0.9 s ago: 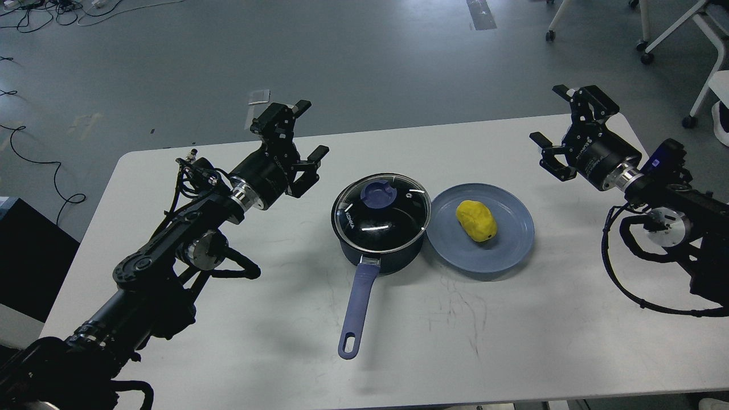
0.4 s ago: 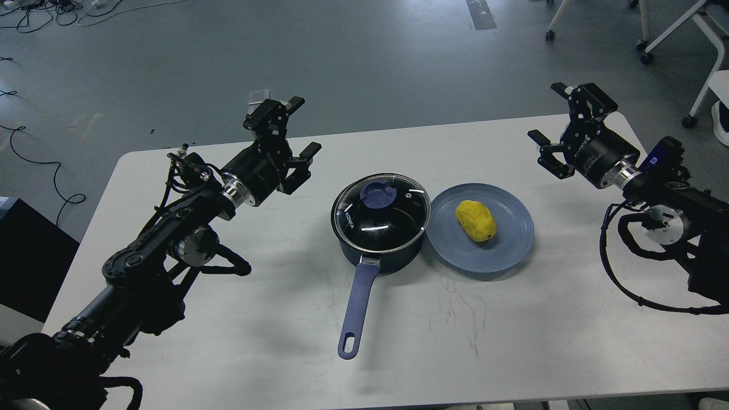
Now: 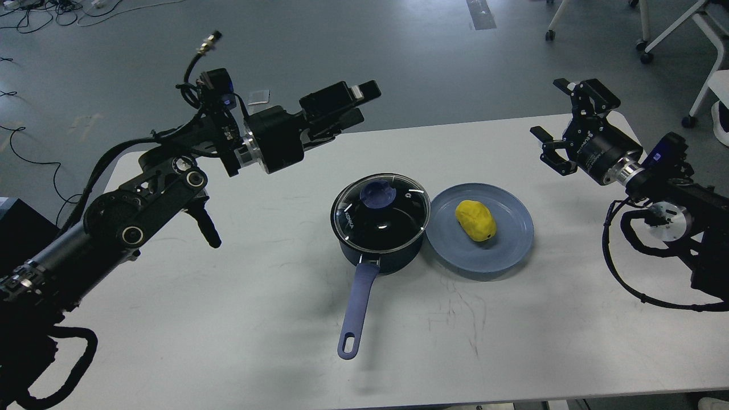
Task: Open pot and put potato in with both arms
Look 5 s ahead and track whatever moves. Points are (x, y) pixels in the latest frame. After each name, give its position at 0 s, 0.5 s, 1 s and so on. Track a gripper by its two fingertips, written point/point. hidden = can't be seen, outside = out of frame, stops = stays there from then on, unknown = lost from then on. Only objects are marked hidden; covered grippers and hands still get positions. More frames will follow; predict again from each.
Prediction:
glass lid with blue knob: (380, 213) (380, 213) (381, 213) (382, 213) (378, 195) (277, 204) (232, 244) (229, 256) stops
robot's left gripper: (385, 89)/(368, 111) (419, 186)/(390, 156) (408, 198)/(379, 169) (402, 205)/(381, 185) (402, 191)/(389, 178) (280, 185)/(266, 171) (243, 236)/(228, 223) (242, 247)/(218, 229) (251, 220)/(219, 203) (270, 37)/(268, 77) (275, 32)/(274, 73)
robot's right gripper: (560, 80)/(536, 124) (562, 81)/(538, 125) (562, 80)/(537, 124) (562, 80)/(537, 124) (562, 80)/(538, 124) (565, 68)/(540, 113) (564, 73)/(540, 118) (565, 74)/(540, 118) (571, 67)/(546, 112) (517, 49)/(531, 82) (476, 166)/(509, 152)

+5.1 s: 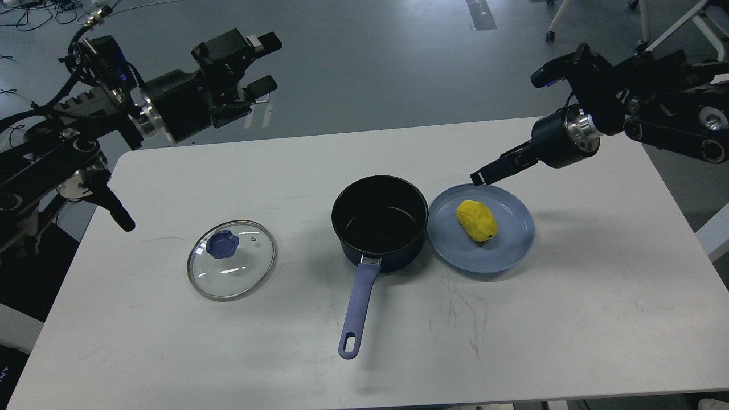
yellow potato: (476, 221) (476, 221) (476, 221) (475, 222) (475, 200) (445, 175) (377, 200) (382, 212) (393, 228) (379, 217) (378, 216)
robot's right gripper: (477, 181)/(509, 164) (485, 207)/(517, 186) (479, 225)/(510, 205) (464, 233)/(492, 214) (479, 218)/(486, 213) (448, 162)/(456, 156) (379, 207)/(389, 198) (382, 219)/(400, 202) (383, 203)/(413, 178) (426, 68)/(457, 83) (518, 59)/(506, 106)

